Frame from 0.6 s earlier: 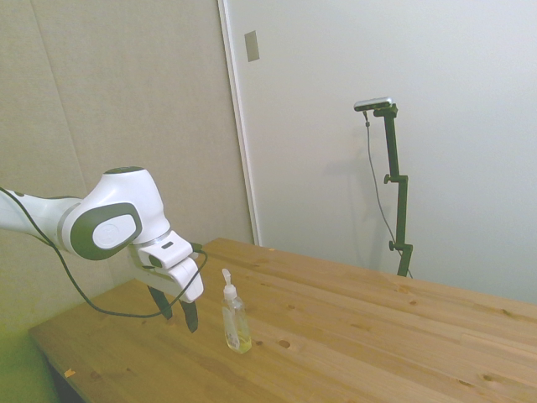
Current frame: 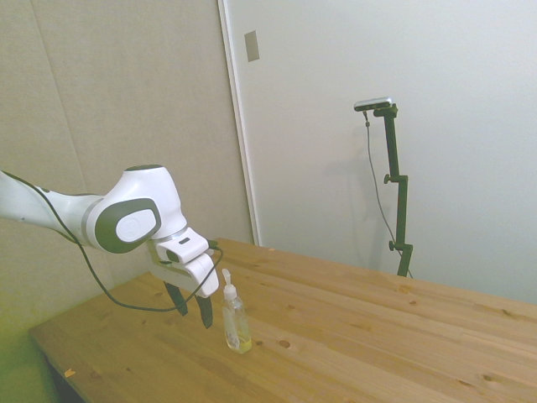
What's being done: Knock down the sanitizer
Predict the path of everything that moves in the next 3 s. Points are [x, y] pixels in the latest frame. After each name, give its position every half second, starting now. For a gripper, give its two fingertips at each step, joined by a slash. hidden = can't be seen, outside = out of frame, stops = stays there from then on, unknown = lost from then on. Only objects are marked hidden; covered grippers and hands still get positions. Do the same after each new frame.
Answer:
clear sanitizer pump bottle: [236, 317] [236, 317] [246, 317] [260, 317] [271, 317] stops
robot gripper: [184, 316]/[208, 328] [192, 321]/[208, 329] [211, 317]/[222, 322] [233, 311]/[239, 313] [259, 302]/[262, 303] [276, 293]/[280, 294] [278, 292]/[281, 293]

